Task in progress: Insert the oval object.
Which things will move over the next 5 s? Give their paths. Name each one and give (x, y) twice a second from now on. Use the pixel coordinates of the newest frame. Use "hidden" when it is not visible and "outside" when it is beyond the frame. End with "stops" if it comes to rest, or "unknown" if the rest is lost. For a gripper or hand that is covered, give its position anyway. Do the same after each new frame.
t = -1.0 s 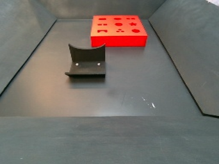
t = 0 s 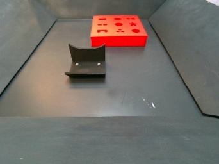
brown oval peg: hidden hidden (124, 1) (123, 2) (123, 2) (123, 3) (119, 3) (116, 4) (116, 4) (117, 7) (118, 8)

